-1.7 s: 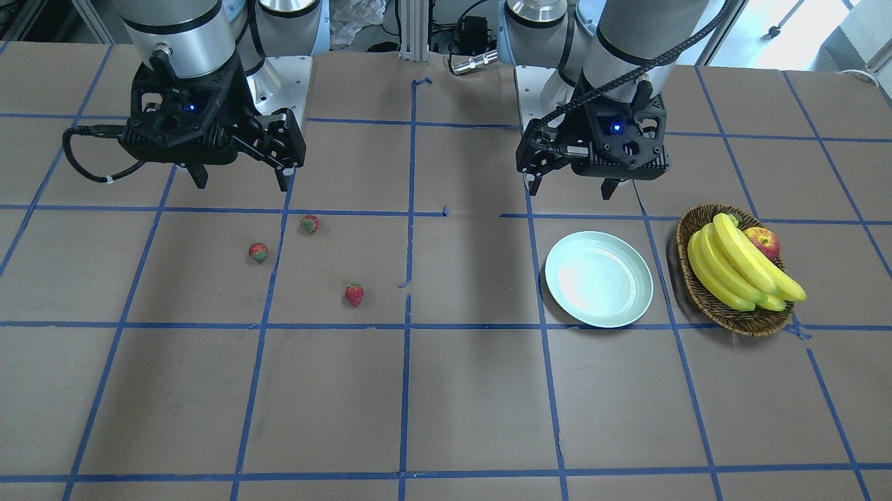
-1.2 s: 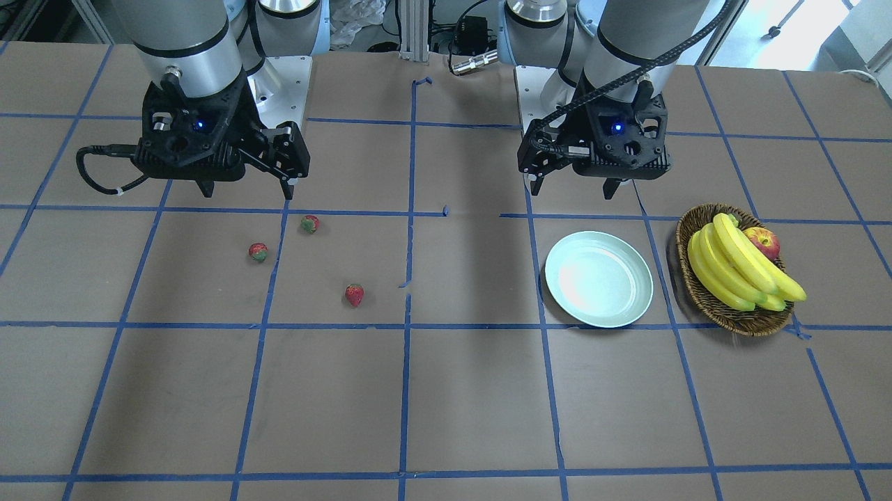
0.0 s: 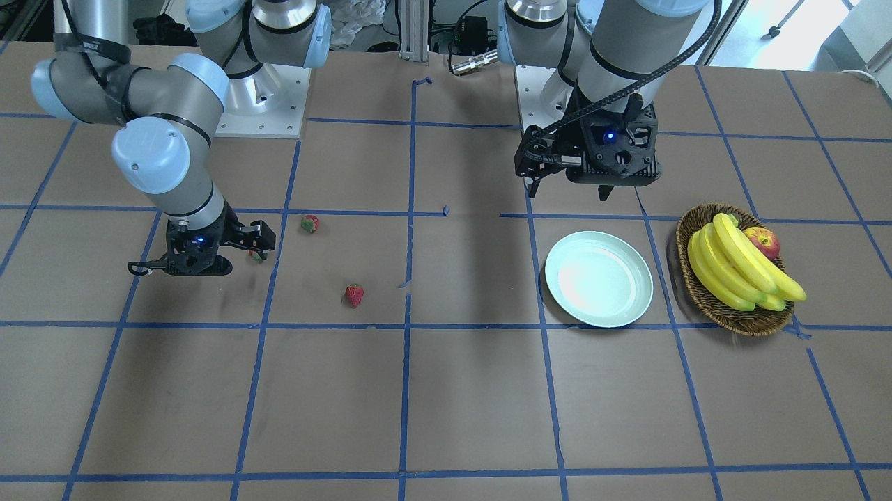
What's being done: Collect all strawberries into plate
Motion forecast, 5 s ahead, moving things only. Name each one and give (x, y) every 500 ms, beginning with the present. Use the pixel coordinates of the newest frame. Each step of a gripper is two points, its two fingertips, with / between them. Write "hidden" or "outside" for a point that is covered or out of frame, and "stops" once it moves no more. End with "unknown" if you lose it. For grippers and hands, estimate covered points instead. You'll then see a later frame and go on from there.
red strawberry with green top: (258, 252) (258, 252) (261, 263) (265, 275) (328, 271) (393, 266) (426, 263) (426, 263) (426, 263) (426, 263) hidden
robot's right gripper: (238, 292)/(180, 298) (254, 285)/(202, 291) (244, 289)/(218, 292) (250, 310)/(230, 312) (369, 295)/(350, 295) (421, 281)/(404, 281) (427, 286)/(380, 286) (376, 321)/(323, 320) (358, 331)/(321, 331) (357, 334)/(339, 333) (437, 309)/(419, 308)

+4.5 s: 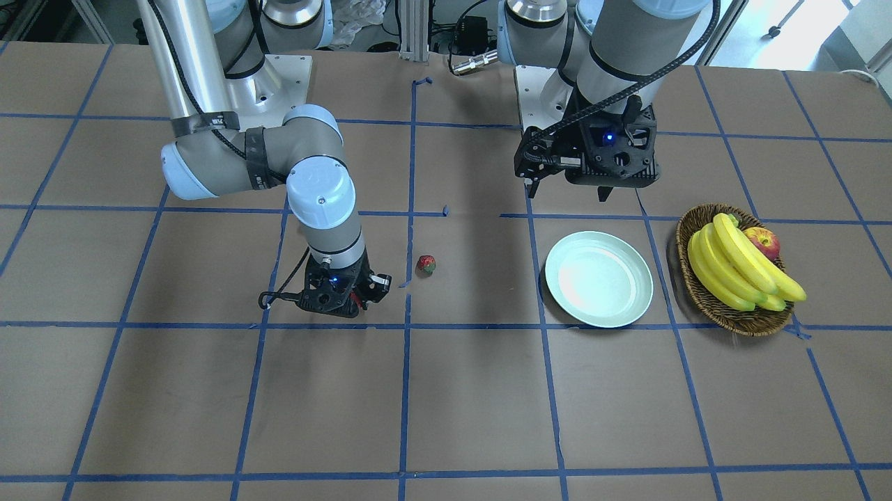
red strawberry: (354, 294) hidden hidden (453, 278) stops
robot's right gripper: (360, 334)/(343, 333) (442, 306)/(425, 305) (464, 300)/(433, 298) (395, 315)/(340, 309) (317, 267)/(264, 268) (308, 262)/(261, 263) (297, 261)/(279, 261) (304, 264)/(288, 265) (373, 289)/(356, 288) (449, 284)/(432, 283) (477, 291)/(460, 291)

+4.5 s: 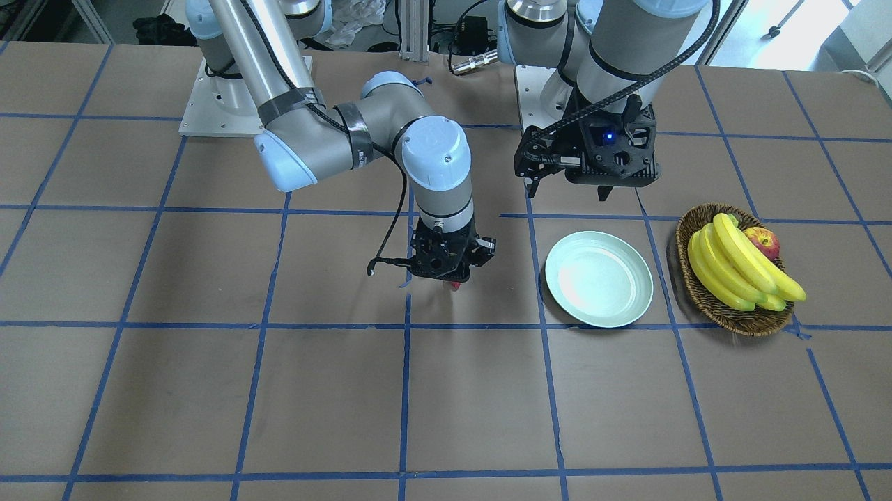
robot's left gripper: (597, 193)/(533, 196) (598, 192)/(533, 196) (598, 191)/(533, 194) (599, 191)/(534, 194) (598, 192)/(533, 195) (591, 200)/(529, 204) (549, 249)/(497, 257) (511, 271)/(468, 276) (504, 276)/(464, 281) (498, 287)/(466, 290) (492, 290)/(473, 292)
robot's right gripper: (453, 285)/(437, 284) (478, 291)/(461, 290) (450, 277)/(397, 276) (300, 250)/(232, 249) (245, 216)/(166, 215) (238, 195)/(156, 194) stops

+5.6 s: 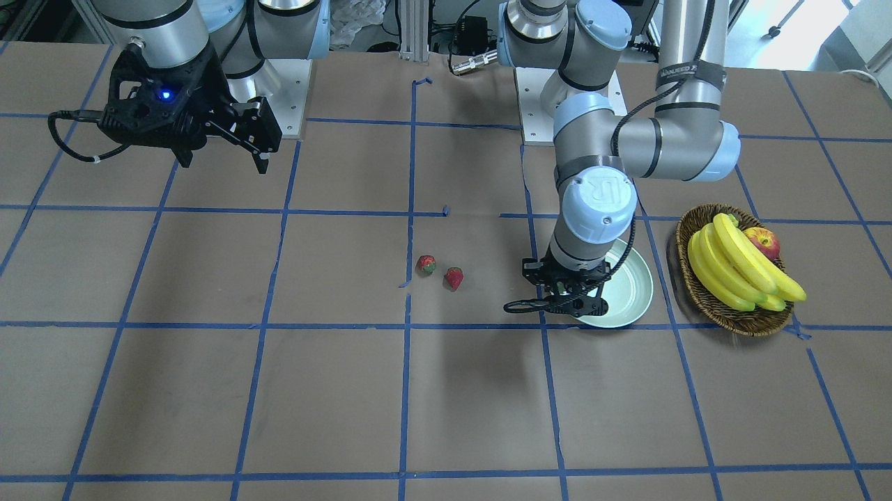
red strawberry: (453, 278) (453, 278) (453, 278) (454, 278) (456, 278) (479, 280) (522, 284) hidden hidden hidden hidden
robot's left gripper: (558, 292)/(540, 293) (593, 285)/(571, 286) (559, 288)/(509, 294) (488, 287)/(440, 297) (474, 291)/(432, 299) (462, 295)/(444, 299) (527, 292)/(510, 294) (597, 270)/(580, 271) (578, 264)/(530, 268) (473, 273)/(425, 283) (441, 279)/(397, 289)

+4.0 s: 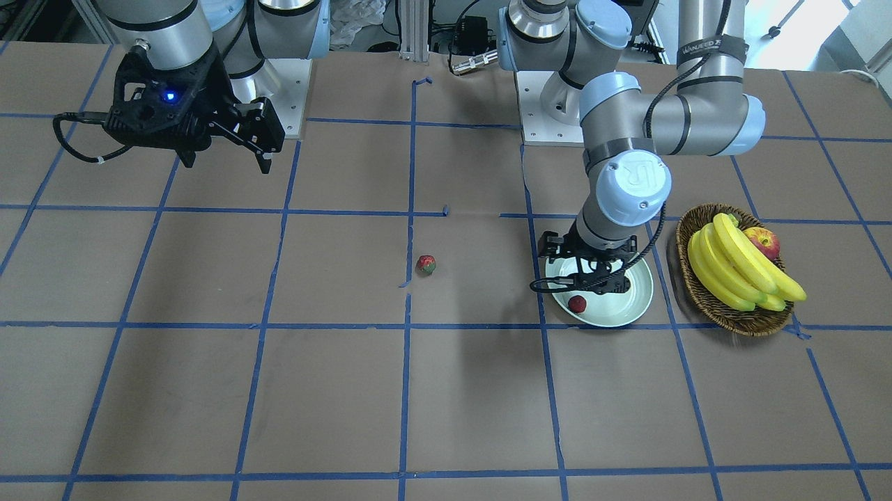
red strawberry with green top: (426, 263) hidden hidden hidden hidden hidden (598, 288) (613, 307) stops
robot's left gripper: (579, 264)/(532, 268) (474, 273)/(426, 283) (441, 279)/(397, 289) (426, 286)/(410, 290) (483, 289)/(466, 292) (580, 273)/(559, 275) (613, 266)/(563, 271) (642, 216)/(576, 218) (643, 176)/(572, 176) (627, 172)/(559, 173) (616, 174)/(552, 175)
robot's right gripper: (246, 194)/(166, 193) (247, 193)/(167, 193) (247, 193)/(167, 193) (247, 194)/(167, 193) (247, 194)/(167, 193) (247, 194)/(167, 193) (247, 195)/(166, 195) (247, 195)/(166, 194) (246, 196)/(168, 190) (241, 179)/(158, 172) (240, 182)/(156, 178)

